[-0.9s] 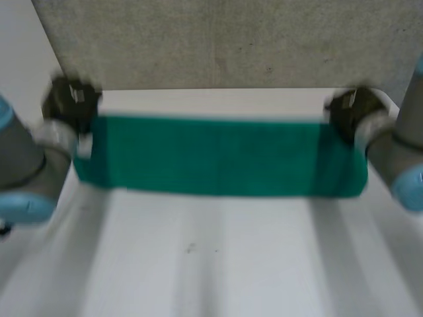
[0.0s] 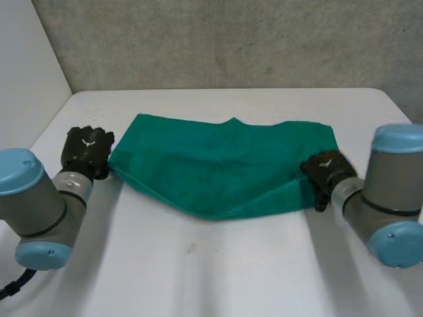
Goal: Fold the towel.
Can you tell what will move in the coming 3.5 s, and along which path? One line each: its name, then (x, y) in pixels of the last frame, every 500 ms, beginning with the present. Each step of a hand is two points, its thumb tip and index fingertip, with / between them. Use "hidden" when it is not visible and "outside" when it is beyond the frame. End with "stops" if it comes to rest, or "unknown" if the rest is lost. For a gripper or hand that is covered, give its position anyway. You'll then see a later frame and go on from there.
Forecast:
green towel: (225, 165) (228, 165) (231, 164) stops
left black-gloved robot hand: (110, 170)/(111, 157) (109, 173)/(111, 160) (109, 174)/(110, 162) (109, 175)/(110, 162) (109, 175)/(109, 162) (108, 175)/(108, 163) (106, 179)/(107, 167) (103, 185)/(107, 173)
right black-gloved robot hand: (320, 209)/(303, 170) (342, 195)/(322, 159) (355, 184)/(335, 151) (339, 184)/(327, 157) (331, 187)/(323, 169) (338, 191)/(331, 178) (349, 188)/(341, 171) (355, 187)/(345, 168)

